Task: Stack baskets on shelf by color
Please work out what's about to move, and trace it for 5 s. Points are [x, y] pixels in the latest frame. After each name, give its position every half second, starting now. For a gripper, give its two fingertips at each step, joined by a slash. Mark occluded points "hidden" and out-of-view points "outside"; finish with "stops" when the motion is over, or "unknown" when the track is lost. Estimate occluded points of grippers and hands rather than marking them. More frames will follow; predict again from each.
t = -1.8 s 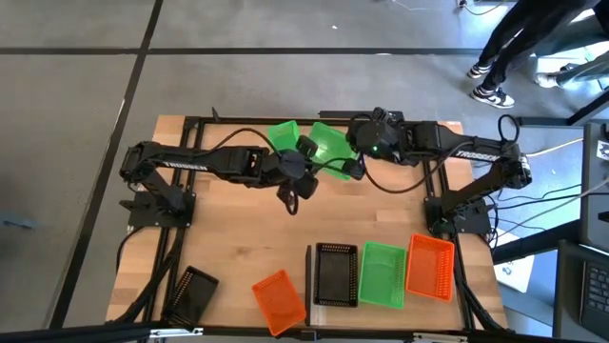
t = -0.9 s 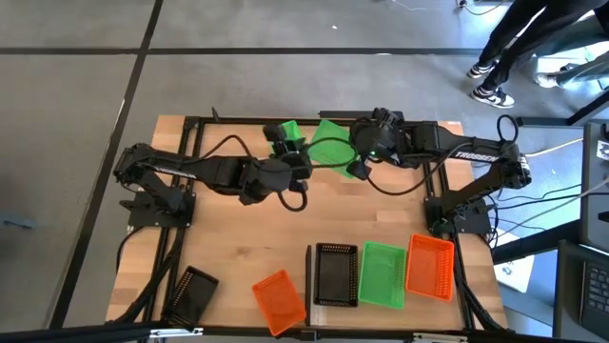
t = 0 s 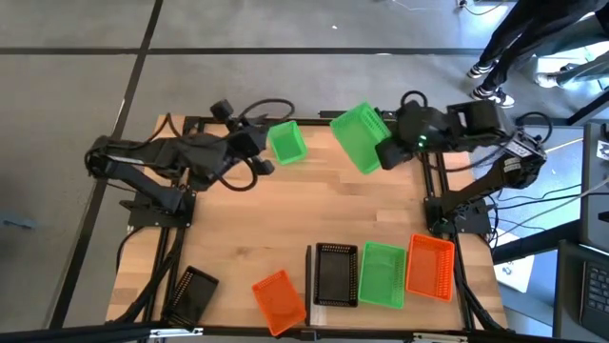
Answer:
green plastic basket: [363, 137] [385, 157] [394, 202] [400, 241] [399, 259] [392, 262] [383, 266] stops
robot's left gripper: [268, 113]/[272, 118] [267, 121]/[270, 126] [267, 115]/[270, 120] [273, 114]/[275, 119] [282, 126]/[283, 132] [288, 158]/[287, 163] [288, 158]/[287, 163] [286, 167]/[285, 172] [276, 187]/[273, 192] [276, 169]/[276, 173] [291, 154]/[292, 157]
robot's right gripper: [384, 141]/[384, 141] [402, 165]/[402, 165] [415, 213]/[415, 213] [423, 248]/[423, 248] [421, 267]/[421, 267] [412, 269]/[412, 269] [408, 271]/[411, 271] [408, 270]/[414, 270] [393, 232]/[398, 231] [384, 202]/[388, 197] [395, 164]/[399, 160]

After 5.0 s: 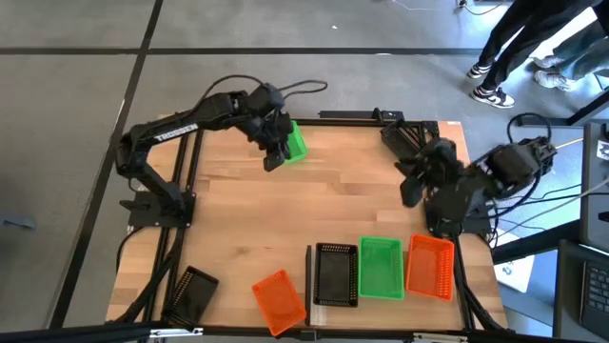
black plastic basket: [190, 297] [190, 297] [190, 297] [190, 297] [190, 297] [190, 297] [191, 297] [191, 297] [192, 299] [194, 297] [208, 299]
robot's left gripper: [291, 154]/[292, 157] [290, 150]/[291, 153] [240, 185]/[242, 189] [212, 224]/[212, 229] [205, 265]/[203, 270] [206, 270]/[204, 275] [202, 273]/[200, 277] [206, 272]/[205, 276] [208, 276]/[207, 280] [208, 277]/[207, 281] [214, 279]/[214, 279]
robot's right gripper: [395, 164]/[399, 160] [401, 156]/[405, 152] [397, 154]/[401, 150] [391, 161]/[394, 156] [390, 177]/[389, 172] stops

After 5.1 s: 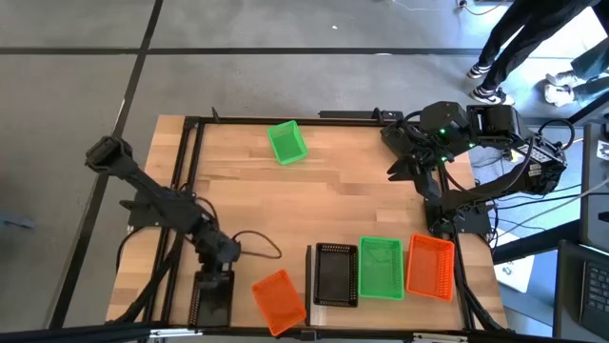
black plastic basket: [211, 300] [236, 259] [261, 228] [286, 237] [304, 237] [318, 241] [331, 246] [333, 256] [335, 266] [335, 268] [334, 272]
robot's left gripper: [218, 278]/[218, 278] [231, 239]/[231, 239] [258, 199]/[258, 199] [291, 210]/[291, 210] [309, 214]/[309, 214] [320, 207]/[320, 207] [333, 219]/[333, 219] [331, 230]/[331, 230] [335, 239]/[335, 239] [335, 236]/[335, 239] [335, 233]/[335, 239]
robot's right gripper: [389, 180]/[388, 174] [387, 179]/[385, 173] [385, 178]/[384, 172] [384, 178]/[383, 172] [383, 176]/[381, 170] [388, 191]/[384, 185] stops

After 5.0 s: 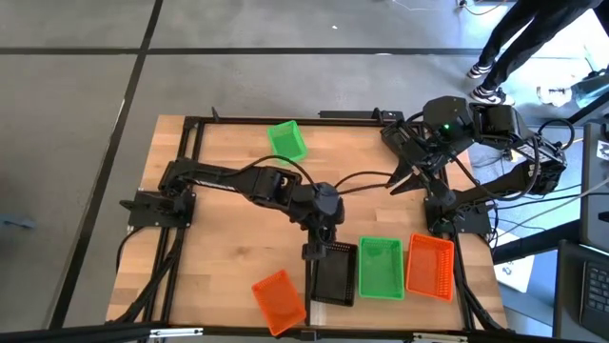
green plastic basket: [287, 142] [287, 142] hidden [287, 142] [287, 142] [287, 142] [287, 142] [293, 137] [303, 130] [315, 143] [340, 176]
robot's left gripper: [335, 233]/[335, 239] [323, 191]/[324, 198] [290, 148]/[292, 153] [284, 152]/[285, 157] [287, 158]/[287, 163] [285, 157]/[286, 162] [284, 160]/[285, 164] [284, 155]/[284, 155] [294, 146]/[294, 146] [303, 165]/[303, 165] [326, 202]/[326, 202]
robot's right gripper: [390, 194]/[386, 188] [393, 193]/[389, 187] [390, 187]/[386, 181] [382, 146]/[384, 140] [378, 125]/[382, 120] [375, 125]/[379, 120] [375, 126]/[379, 120] [374, 130]/[377, 124] [374, 151]/[376, 146] [382, 177]/[381, 171] [411, 191]/[408, 185]

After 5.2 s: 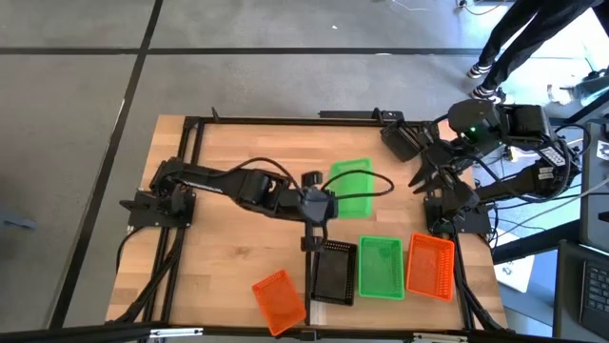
green plastic basket: [350, 189] [362, 224] [375, 241] [376, 233] [378, 226] [377, 223] [376, 221] [377, 218] [378, 215] [377, 211] [382, 226]
robot's left gripper: [334, 215]/[334, 215] [338, 252]/[338, 252] [352, 265]/[352, 265] [356, 257]/[356, 257] [358, 250]/[358, 250] [357, 245]/[357, 245] [356, 240]/[356, 240] [357, 238]/[357, 238] [359, 228]/[359, 236] [354, 219]/[354, 228] [337, 202]/[338, 211]
robot's right gripper: [413, 194]/[409, 188] [415, 197]/[410, 191] [417, 199]/[413, 193] [404, 200]/[400, 195] [395, 208]/[390, 203] [396, 211]/[391, 207] [396, 213]/[390, 208] [393, 216]/[392, 215] [391, 213]/[391, 213] [391, 211]/[391, 211] [400, 222]/[400, 222]

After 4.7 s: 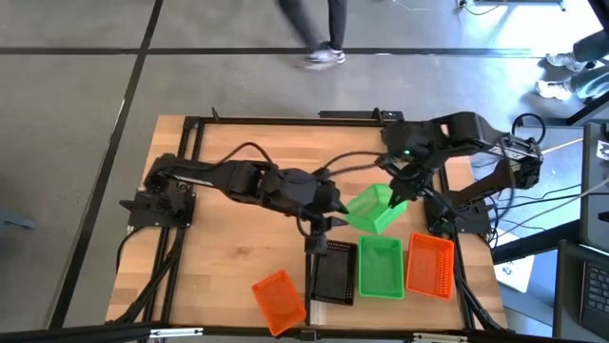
green plastic basket: [376, 209] [386, 238] [391, 254] [388, 260] [386, 265] [383, 264] stops
robot's left gripper: [348, 213]/[348, 223] [334, 197]/[334, 206] [333, 196]/[334, 205] [333, 197]/[334, 206] [333, 197]/[334, 206] [333, 197]/[334, 206] [334, 197]/[335, 206] [337, 198]/[338, 207] [340, 209]/[339, 218] stops
robot's right gripper: [391, 207]/[391, 207] [408, 235]/[408, 235] [414, 253]/[414, 253] [407, 266]/[407, 266] [408, 265]/[408, 265] [408, 266]/[407, 265] [410, 267]/[404, 265] [409, 261]/[409, 261] [401, 261]/[399, 260] [413, 270]/[407, 266] [410, 265]/[404, 262]

